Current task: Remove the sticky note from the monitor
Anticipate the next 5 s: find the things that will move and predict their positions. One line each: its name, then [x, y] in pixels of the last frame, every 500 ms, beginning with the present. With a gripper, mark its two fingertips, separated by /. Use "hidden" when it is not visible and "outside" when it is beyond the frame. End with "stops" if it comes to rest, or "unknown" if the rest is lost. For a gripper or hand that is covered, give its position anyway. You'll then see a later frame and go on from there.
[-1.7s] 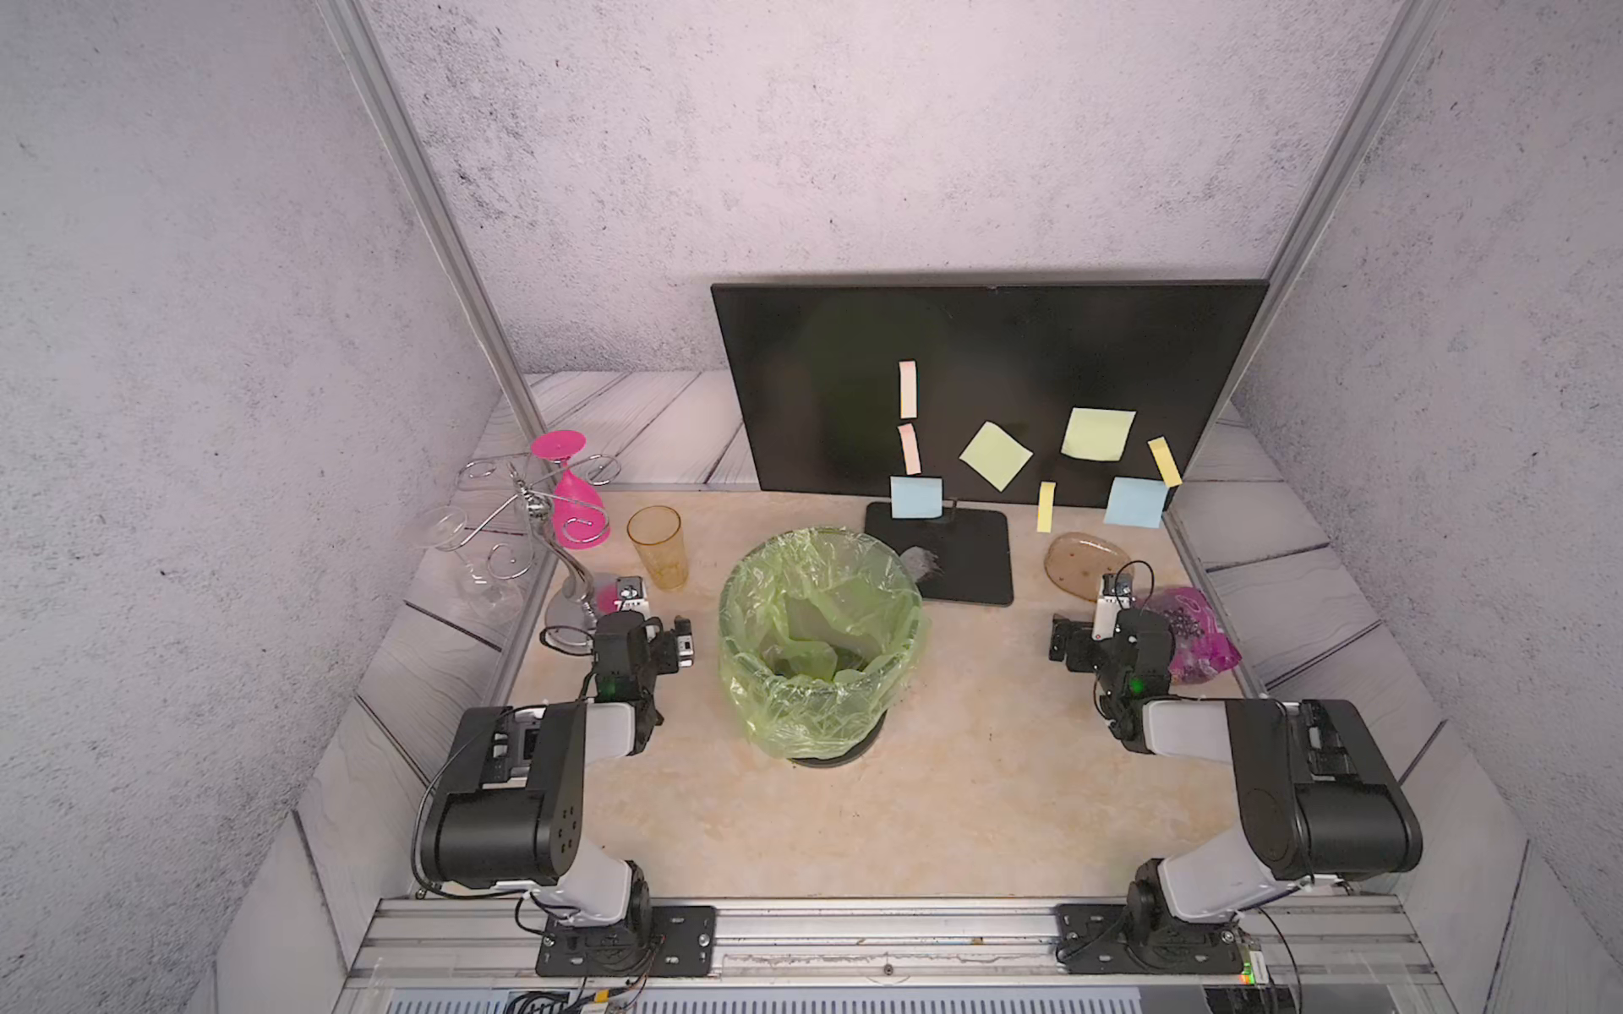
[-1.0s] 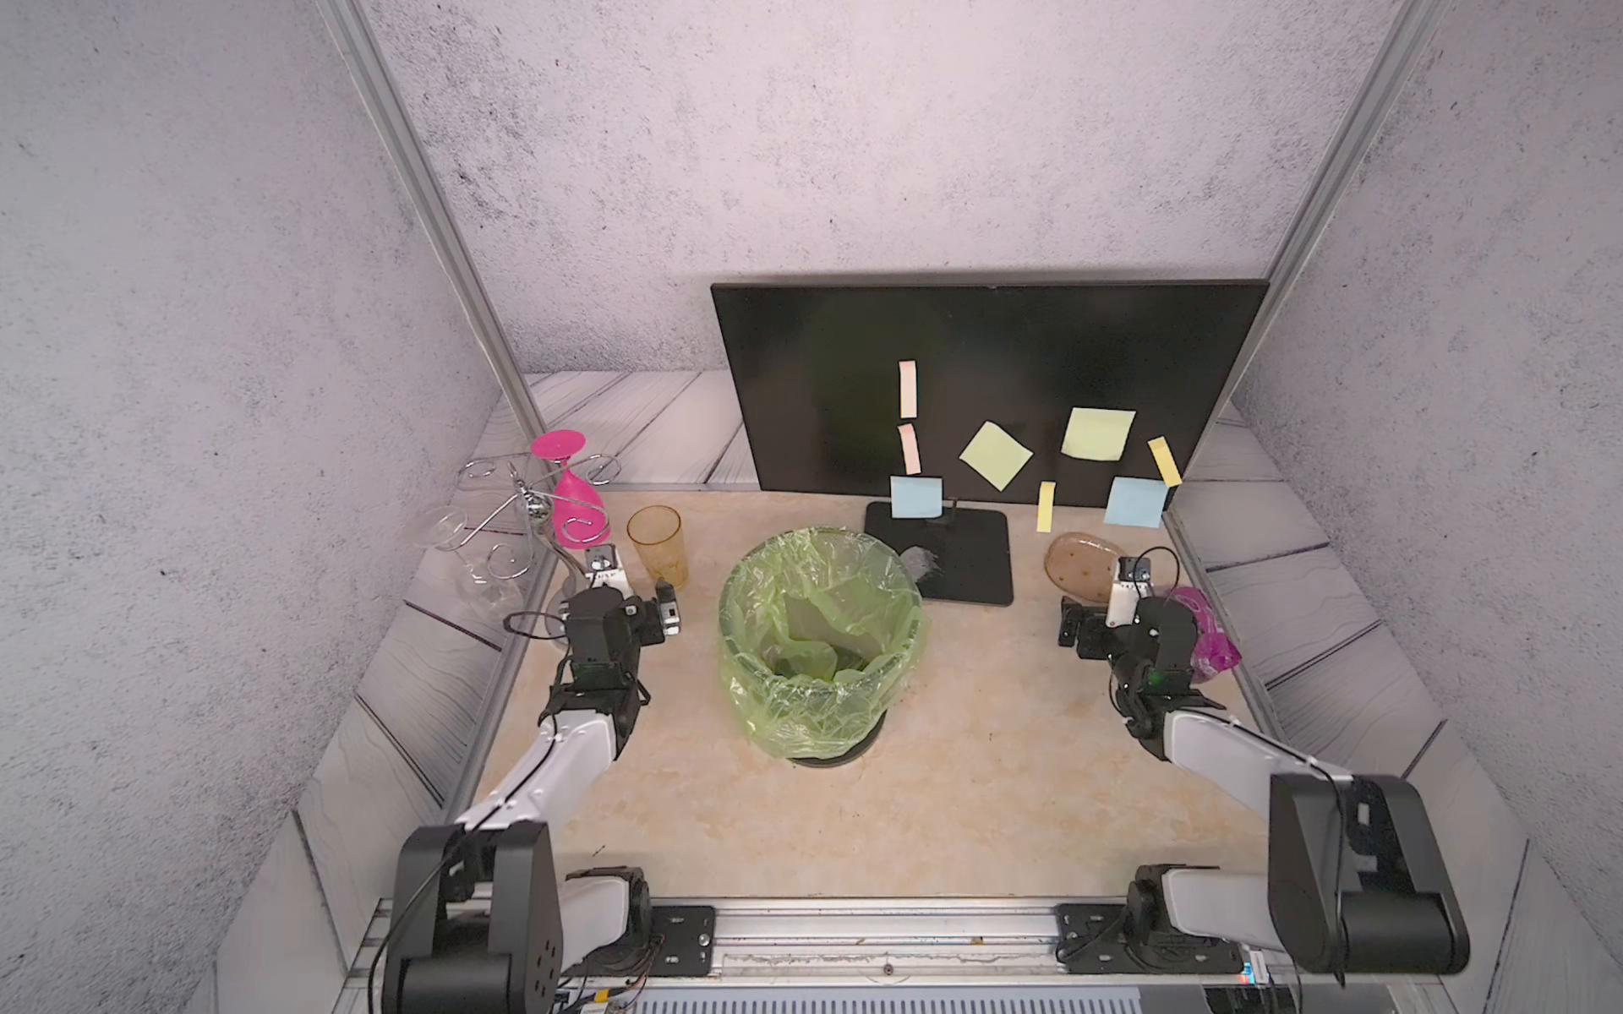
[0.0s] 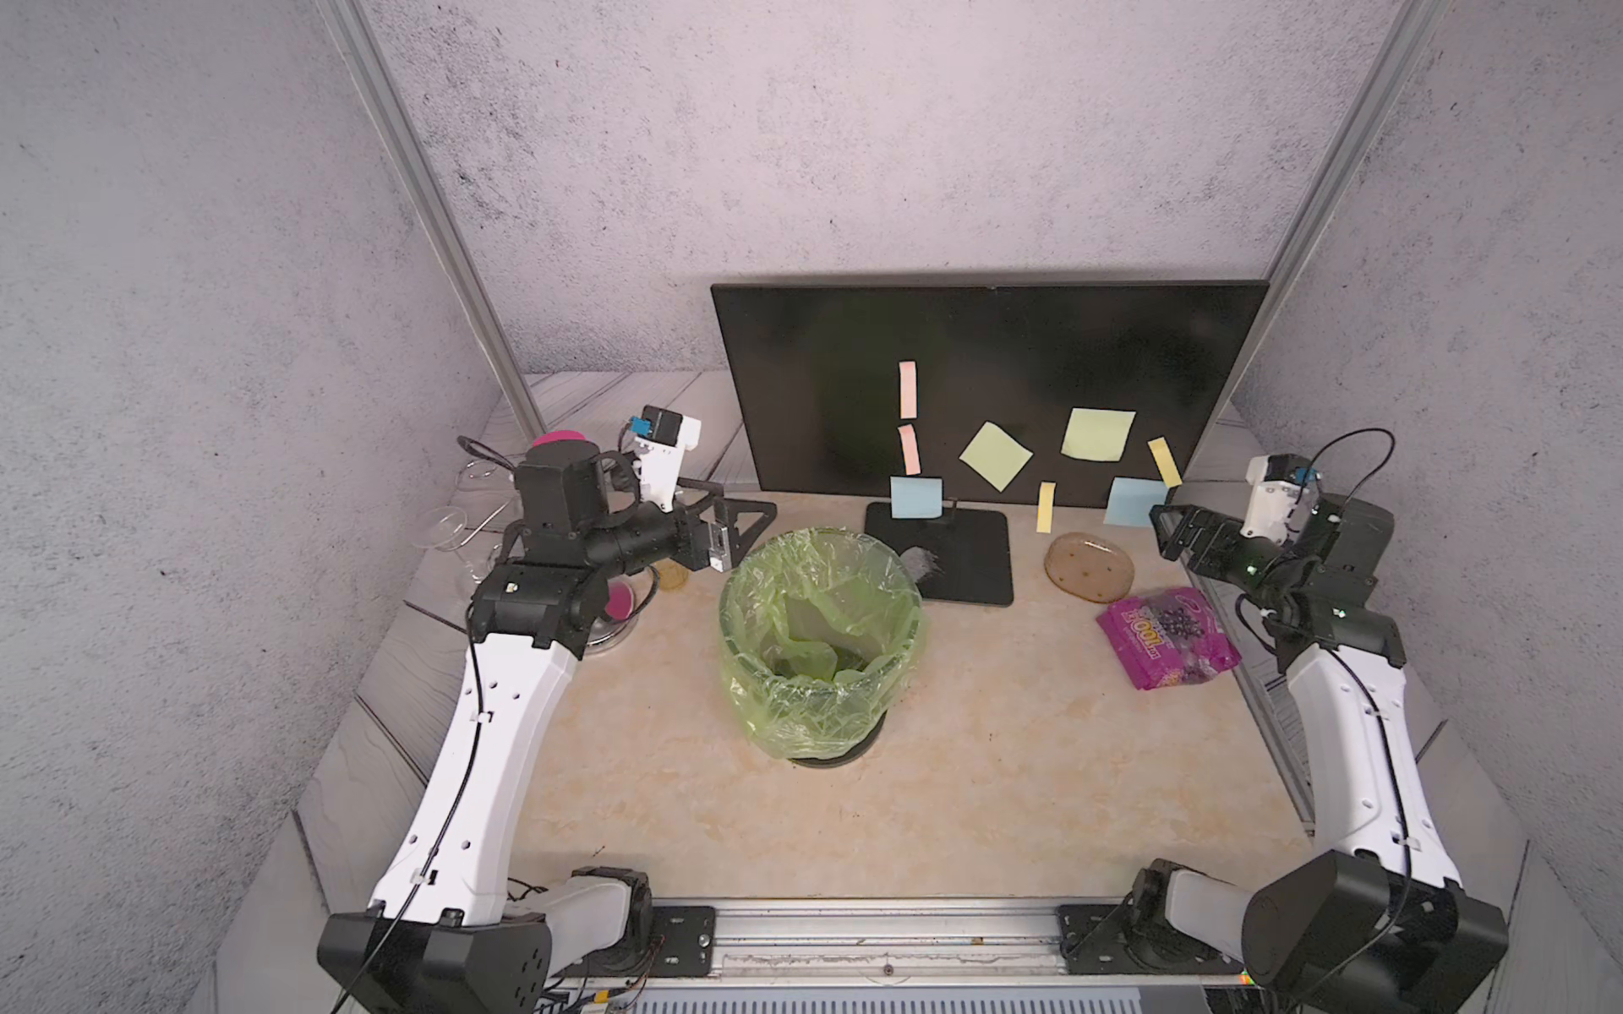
narrow yellow sticky note: [1164, 461] [1164, 461] [1164, 461] [1164, 461] [1164, 461] [1164, 461] [1133, 464] [1093, 468] [920, 555] hidden hidden
left gripper: [774, 515]/[723, 489] [789, 520]/[739, 493] [805, 525]/[755, 498] [810, 529]/[760, 499] [808, 531]/[758, 501] [807, 534]/[756, 504] [806, 533]/[756, 503] [806, 530]/[756, 502] [799, 525]/[743, 499] stops
right gripper: [1159, 540]/[1154, 507] [1166, 520]/[1162, 491] [1174, 500]/[1171, 475] [1173, 485]/[1173, 470] [1167, 477]/[1170, 469] [1162, 470]/[1165, 463] [1131, 476]/[1135, 468] [1093, 485]/[1098, 477] [925, 568]/[928, 560] [870, 585]/[895, 563] [1033, 565]/[1038, 538]

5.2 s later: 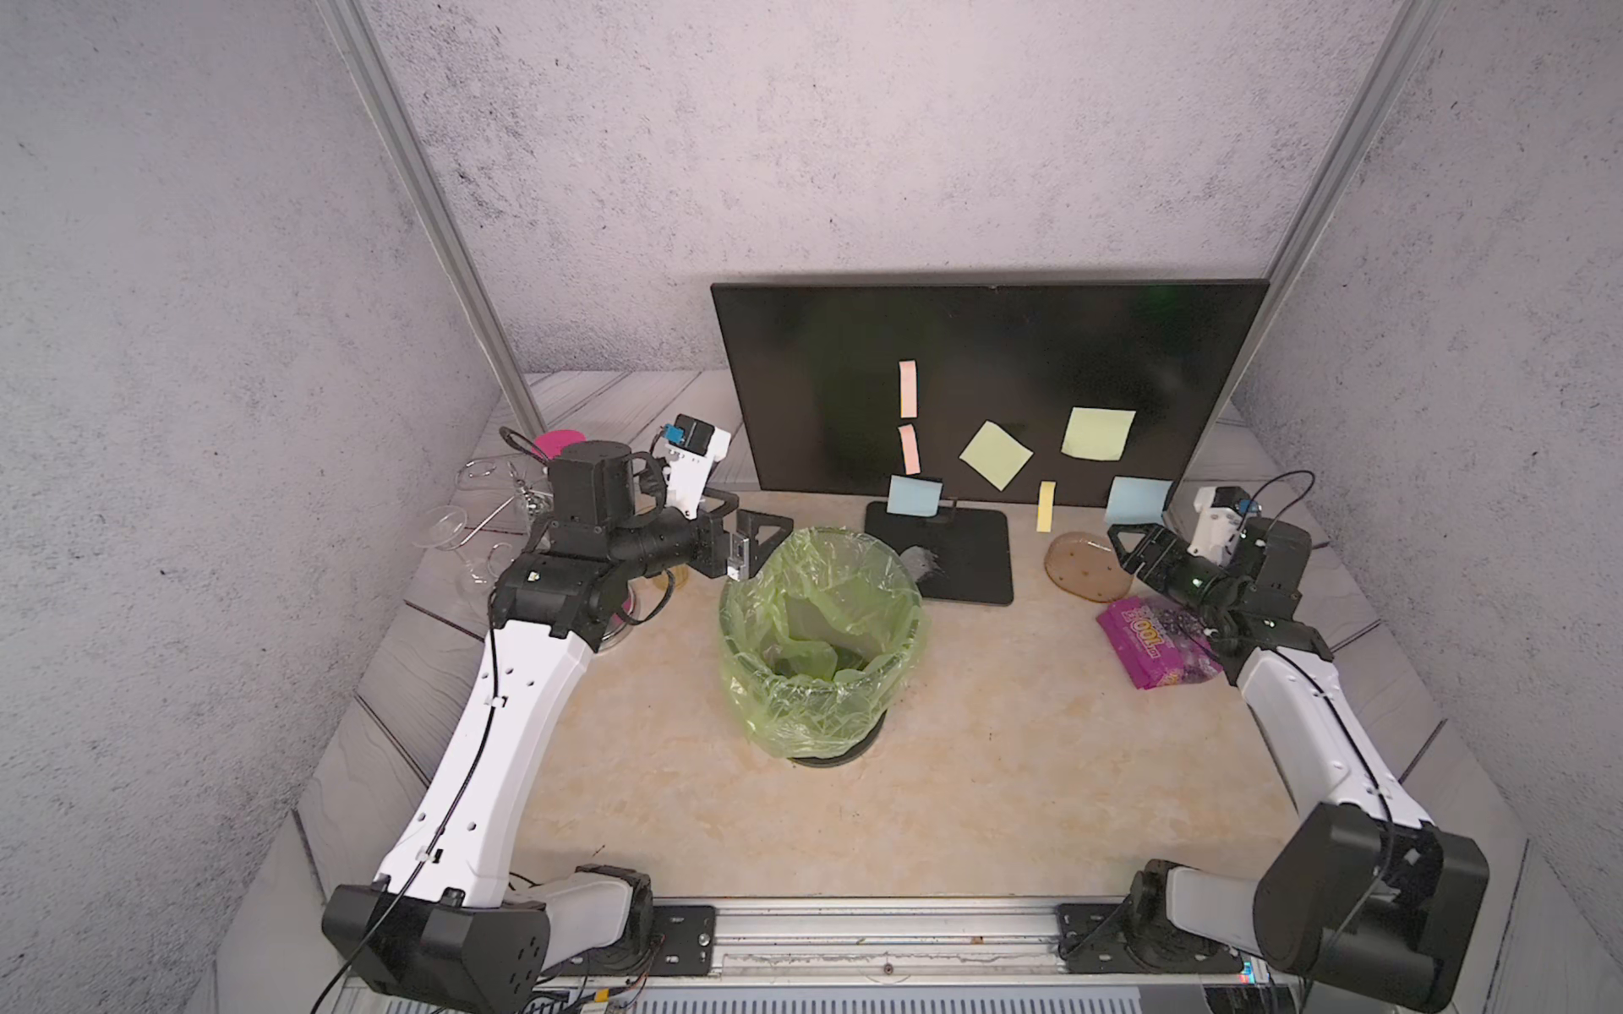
blue sticky note: [1136, 502] [1136, 502] [1136, 502] [1138, 504] [1106, 497] [1053, 486] [999, 474] [809, 669] stops
blue sticky note: [913, 497] [908, 578] [908, 578] [908, 578] [908, 578] [908, 578] [908, 578] hidden [908, 578] stops
right gripper: [1118, 555]/[1111, 527] [1139, 540]/[1126, 510] [1134, 522]/[1126, 494] [1132, 510]/[1131, 498] [1100, 502]/[1102, 496] [1048, 498]/[1051, 492] [997, 494]/[999, 487] [847, 601]/[870, 573] [1021, 549]/[1022, 508] [1063, 548]/[1049, 520] [1035, 529]/[1030, 514]

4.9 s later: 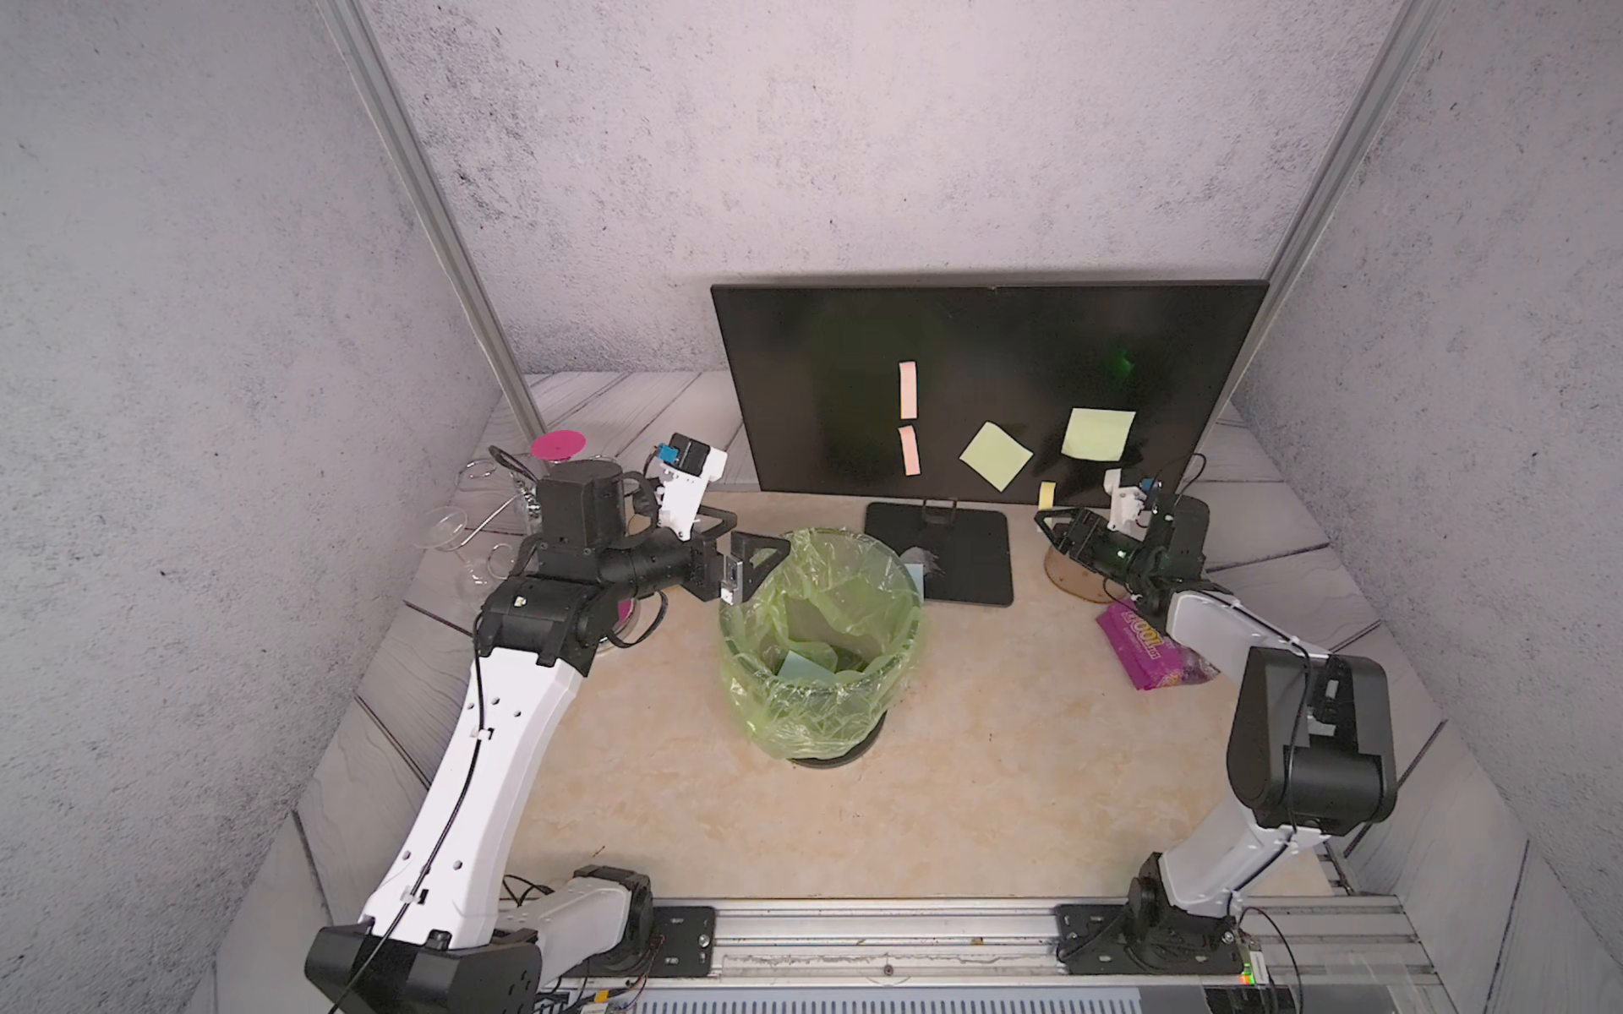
narrow yellow sticky note: [1045, 507] [1009, 512] [972, 517] [936, 522] hidden hidden hidden hidden hidden hidden hidden
right gripper: [1042, 527]/[1037, 512] [1006, 535]/[1003, 522] [970, 542]/[970, 532] [933, 550]/[936, 542] [862, 580]/[887, 560] [958, 585]/[968, 552] [939, 596]/[946, 562] [918, 595]/[926, 565] [908, 591]/[916, 568] stops

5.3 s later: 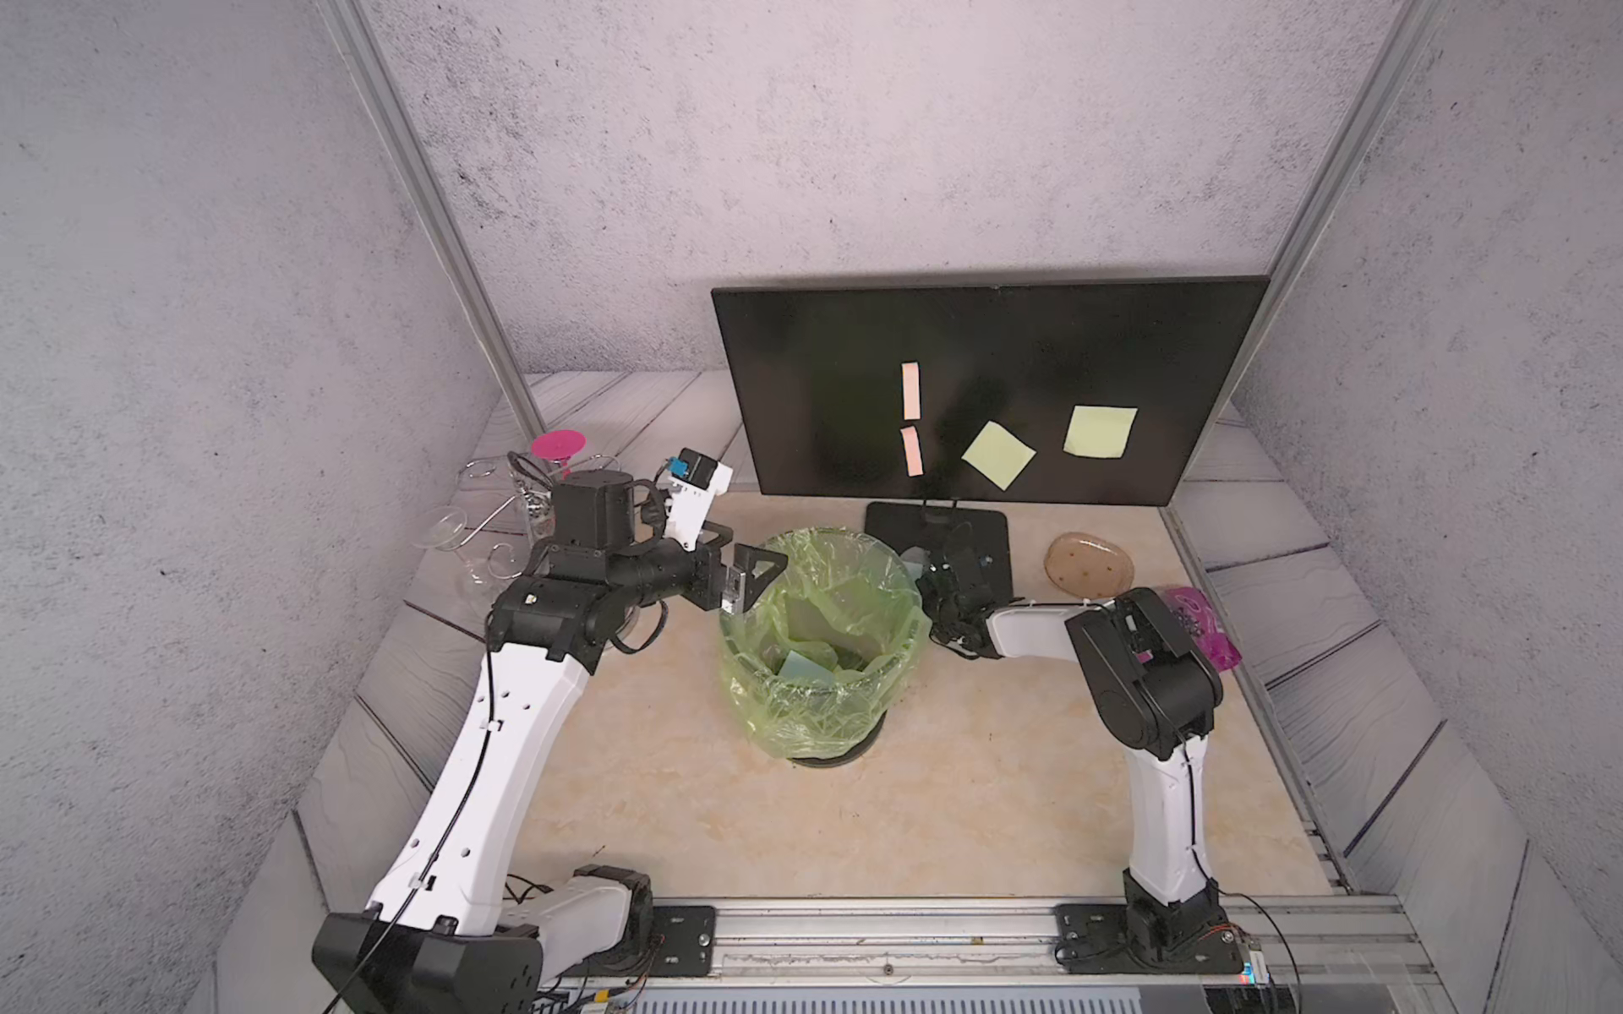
blue sticky note: [908, 578] [908, 575] [932, 549] [938, 515] [827, 555] hidden hidden hidden hidden hidden hidden
green sticky note: [997, 456] [997, 456] [997, 456] [997, 456] [997, 456] [997, 456] [997, 456] [997, 456] [990, 457] [974, 460] [910, 525]
right gripper: [913, 586]/[918, 578] [916, 586]/[921, 581] [928, 568]/[933, 563] [943, 537]/[948, 532] [875, 574]/[876, 564] [987, 554]/[985, 519] [1027, 531]/[1018, 497] [1006, 501]/[997, 472] [996, 481]/[991, 459] [976, 480]/[977, 467] [923, 519]/[932, 509]

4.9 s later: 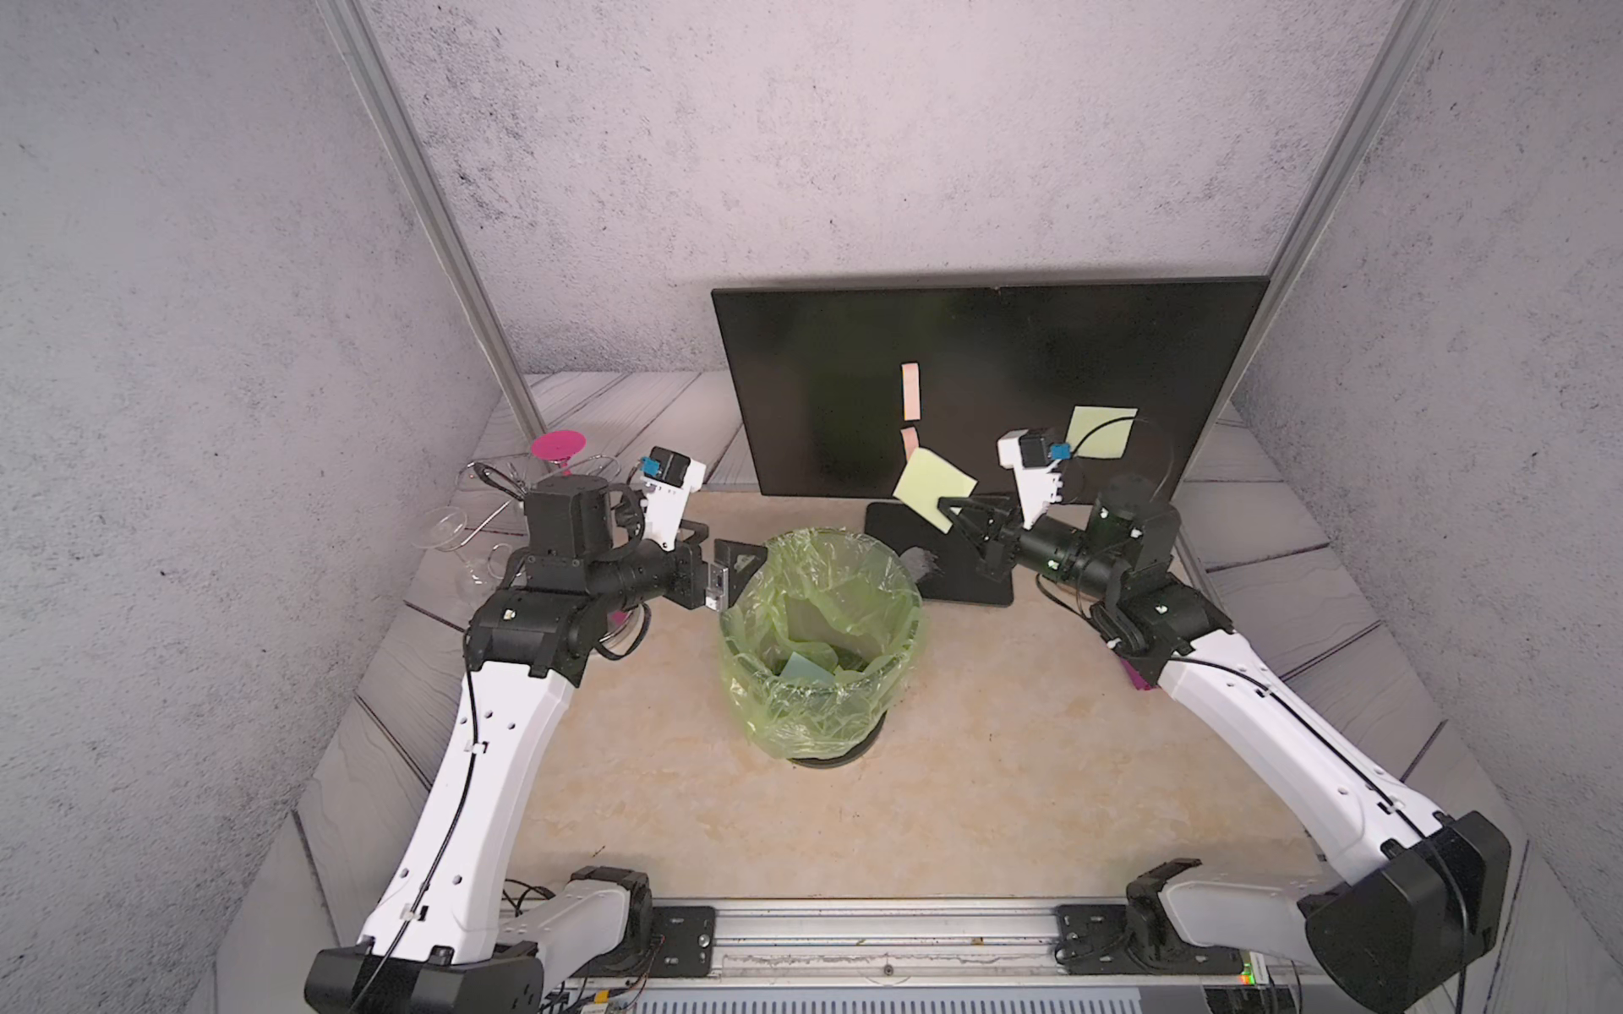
green sticky note: [933, 489] [817, 667] stops
green sticky note: [1101, 431] [1101, 431] [1101, 431] [1101, 431] [1102, 431] [1103, 431] [1103, 431] [1012, 446] [837, 573] hidden hidden
right gripper: [936, 504]/[941, 499] [870, 575]/[898, 545] [1083, 512]/[1075, 474] [1097, 483]/[1090, 451] [1100, 458]/[1097, 437] [1096, 436]/[1101, 431] [1101, 444]/[1106, 436] [1017, 466]/[1022, 459] [849, 583]/[855, 575] [908, 492]/[904, 467] [915, 443]/[908, 418]

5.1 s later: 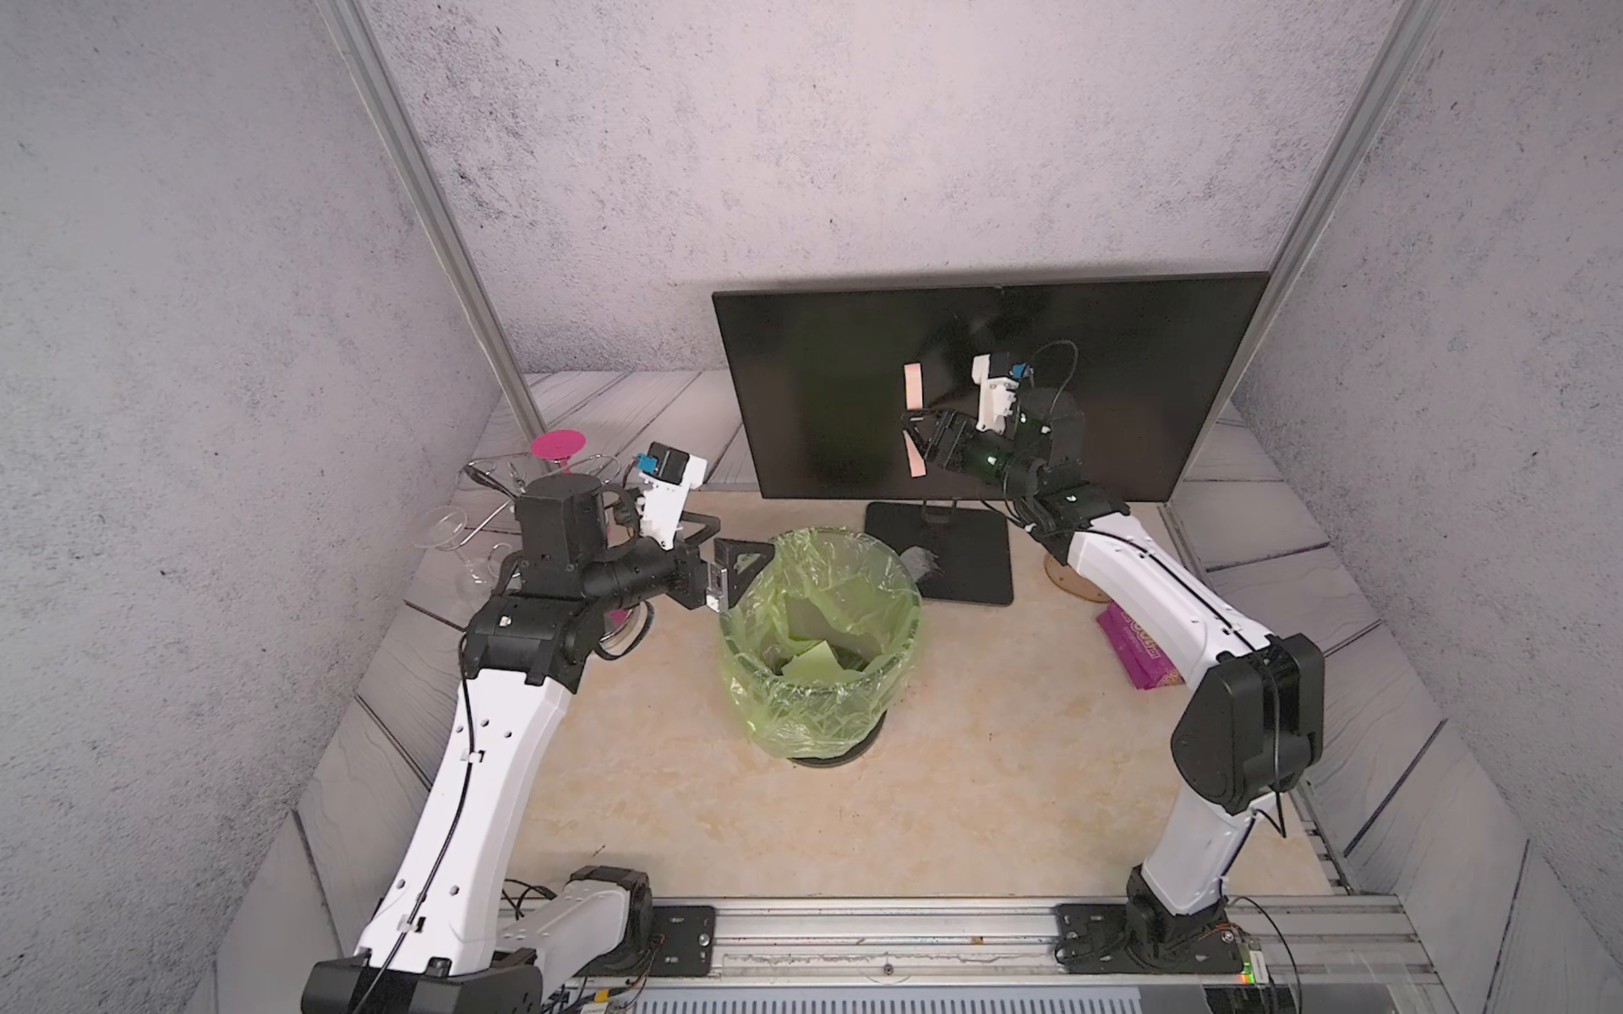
narrow pink sticky note: [913, 393] [913, 393] [888, 433] [839, 639] [855, 644] stops
narrow pink sticky note: [913, 451] [913, 451] [913, 451] [913, 451] [913, 451] [917, 449] [922, 448] [907, 472] [834, 573] hidden hidden
left gripper: [774, 548]/[718, 520] [774, 548]/[718, 520] [771, 545]/[715, 520] [771, 545]/[713, 520] [771, 545]/[713, 520] [771, 546]/[713, 521] [771, 547]/[713, 521] [771, 547]/[713, 522] [763, 541]/[706, 518] [721, 546]/[671, 531] [659, 638]/[639, 626]
right gripper: [910, 439]/[903, 416] [905, 411]/[910, 403] [882, 451]/[888, 446] [837, 570]/[862, 542] [956, 487]/[946, 451] [944, 479]/[940, 453] [932, 470]/[933, 455] [907, 487]/[912, 479] [857, 569]/[863, 559] [938, 549]/[949, 527] [1040, 619]/[1052, 603]

